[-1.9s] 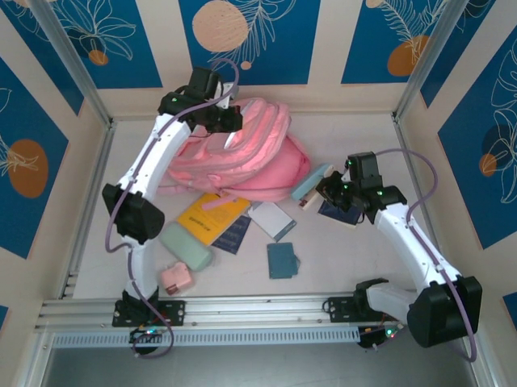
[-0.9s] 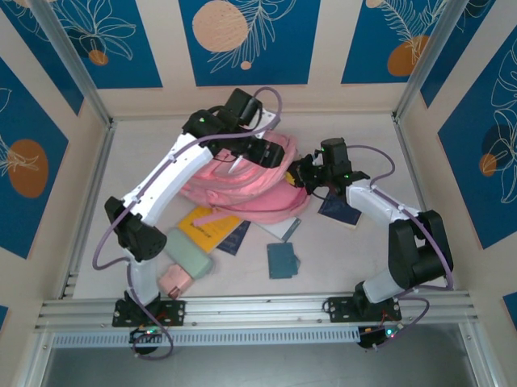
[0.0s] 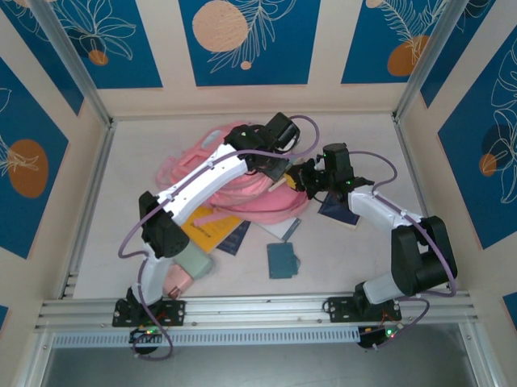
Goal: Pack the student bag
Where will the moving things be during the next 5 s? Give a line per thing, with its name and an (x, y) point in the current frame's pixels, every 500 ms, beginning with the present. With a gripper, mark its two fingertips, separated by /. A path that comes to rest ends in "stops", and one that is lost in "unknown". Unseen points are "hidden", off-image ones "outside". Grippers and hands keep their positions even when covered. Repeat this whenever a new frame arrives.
pink backpack: (233, 173) (233, 173) (233, 173) (232, 173) (232, 172) (231, 172) (231, 170) (232, 167) (232, 165) (229, 163) (231, 169)
teal and cream case: (284, 174) (284, 174) (282, 176) (281, 177) (281, 177) (282, 177) (263, 174) (244, 170) (225, 167) hidden hidden
robot's left gripper: (272, 164)/(276, 167) (273, 165)/(273, 165) (270, 164)/(274, 167) (268, 160)/(283, 169) (273, 164)/(274, 165) (272, 161)/(272, 161) (250, 144)/(250, 144) (232, 132)/(232, 132) (227, 120)/(227, 120) (225, 117)/(225, 117) (238, 135)/(238, 135)
robot's right gripper: (284, 174)/(285, 176) (284, 175)/(285, 177) (281, 175)/(282, 177) (278, 176)/(279, 178) (279, 178)/(280, 180) (281, 178)/(282, 180) (281, 182)/(282, 184) (253, 173)/(254, 174) (226, 165)/(231, 172) (225, 152)/(240, 161) (200, 244)/(213, 222)

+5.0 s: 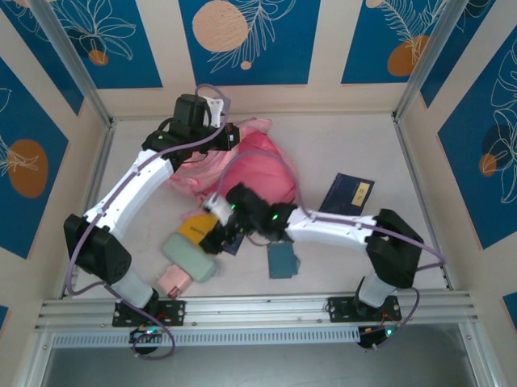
small pink box: (174, 281) (174, 281) (173, 281) (172, 281) (171, 280) (173, 279) (176, 278) (180, 278) (182, 276) (191, 256) (218, 188)
mint green pencil case: (189, 257) (189, 257) (191, 257) (191, 255) (195, 254) (198, 253) (200, 253) (202, 252) stops
robot's left gripper: (238, 134)/(238, 134) (237, 138)/(237, 138) (227, 132)/(227, 132) stops
robot's right gripper: (200, 242)/(214, 221) (190, 287)/(186, 256) (182, 290)/(171, 263) (179, 291)/(168, 268) (176, 286)/(170, 267) (193, 281)/(190, 261) (191, 283)/(184, 252) (191, 289)/(183, 262) (188, 286)/(183, 265) (188, 270)/(186, 248) (221, 196)/(231, 178)

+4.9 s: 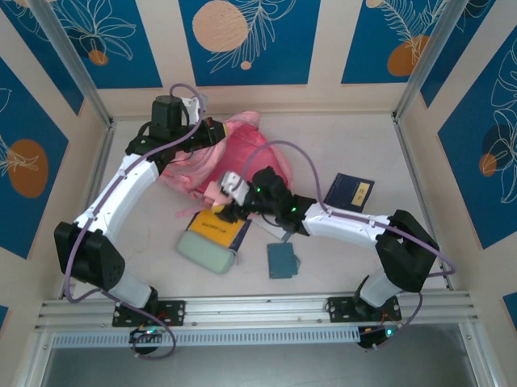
small pink box: (217, 194) (223, 160) hidden hidden hidden hidden hidden hidden hidden hidden hidden
robot's right gripper: (214, 207)/(222, 188) (215, 173)/(228, 160) (201, 183)/(218, 166) (231, 182)/(248, 169) (252, 217)/(275, 208) (282, 258)/(310, 257) (274, 261)/(304, 261) (271, 261)/(297, 259) (269, 264)/(291, 262) (277, 259)/(292, 255) (271, 261)/(295, 252)

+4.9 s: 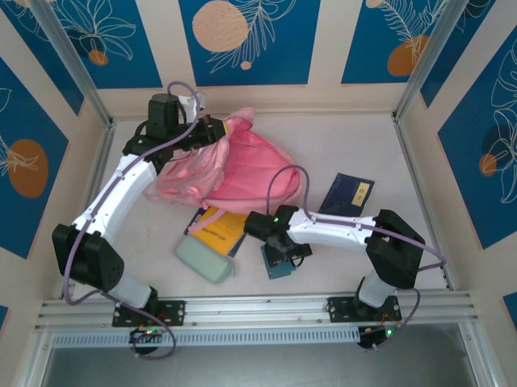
teal wallet: (278, 260) (277, 261) (273, 256) (263, 219) (244, 157) (224, 152) (218, 155) hidden hidden hidden hidden
robot's left gripper: (226, 128)/(226, 128) (226, 128)/(226, 128) (226, 128)/(226, 128) (226, 128)/(226, 128) (223, 128)/(223, 128) (214, 123)/(214, 123) (214, 122)/(214, 122) (216, 122)/(216, 122) (237, 137)/(237, 137) (237, 147)/(251, 144) (272, 190)/(272, 190)
robot's right gripper: (279, 259)/(301, 252) (266, 269)/(282, 262) (272, 268)/(276, 265) (268, 227)/(270, 227) (245, 159)/(246, 159) (217, 139)/(228, 150) (225, 149)/(243, 156) (291, 196)/(304, 202) (297, 221)/(308, 232) (298, 218)/(308, 229) (301, 225)/(311, 234)

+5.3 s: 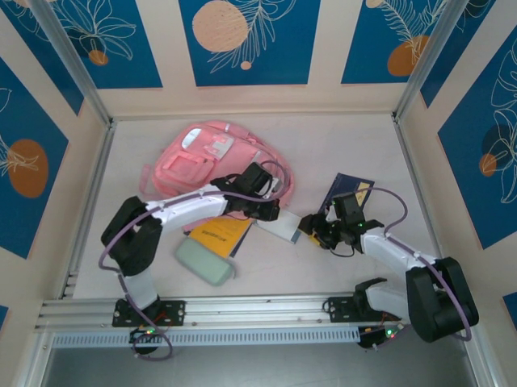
white and grey calculator: (279, 224) (279, 224) (279, 224) (276, 223) (276, 221) (281, 225) (286, 230) (286, 230) (287, 228) (289, 225) (298, 220)
robot's left gripper: (276, 215)/(276, 215) (276, 223)/(276, 223) (277, 223)/(277, 223) (278, 225)/(278, 225) (260, 210)/(260, 210) (259, 210)/(260, 210) (267, 217)/(280, 218) (265, 218)/(278, 220) (266, 220)/(275, 221) (270, 219)/(275, 220) (273, 220)/(278, 220)
robot's right gripper: (299, 228)/(309, 236) (293, 228)/(302, 236) (292, 225)/(298, 232) (288, 214)/(293, 219) (286, 223)/(288, 224) (294, 233)/(295, 233) (311, 236)/(321, 241) (303, 228)/(315, 238) (298, 226)/(307, 235) (297, 219)/(304, 227) (292, 224)/(294, 226)

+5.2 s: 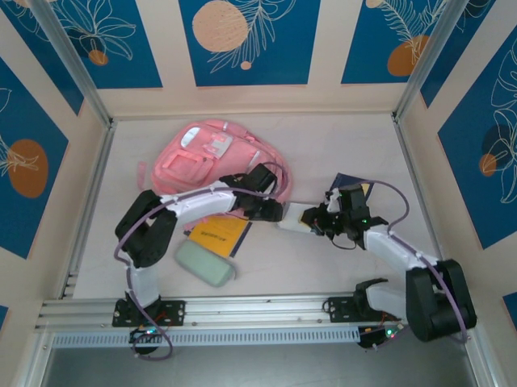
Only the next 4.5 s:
pink backpack: (221, 168) (221, 168) (223, 170) (228, 173) (234, 176) (238, 178) (237, 179) (237, 179) (236, 178) (232, 175)
white and grey calculator: (302, 219) (311, 225) (312, 227) (313, 222) (311, 196) (296, 174) (289, 166) (286, 166) (281, 169) (279, 183)
yellow book: (221, 229) (221, 229) (221, 229) (221, 230) (222, 236) (223, 239) stops
robot's left gripper: (266, 217)/(278, 218) (254, 166)/(273, 170) (243, 169)/(254, 171) (261, 175)/(261, 175) (244, 144)/(244, 144) (243, 148)/(245, 147) (256, 156)/(278, 164) (254, 158)/(275, 166) (260, 160)/(265, 161) (231, 136)/(232, 136)
robot's right gripper: (299, 219)/(301, 221) (309, 226)/(311, 228) (307, 230)/(310, 232) (310, 225)/(313, 227) (313, 192)/(315, 194) (289, 173)/(290, 175) (282, 164)/(283, 166) (279, 163)/(280, 166) (275, 166)/(276, 168) (278, 182)/(280, 185)

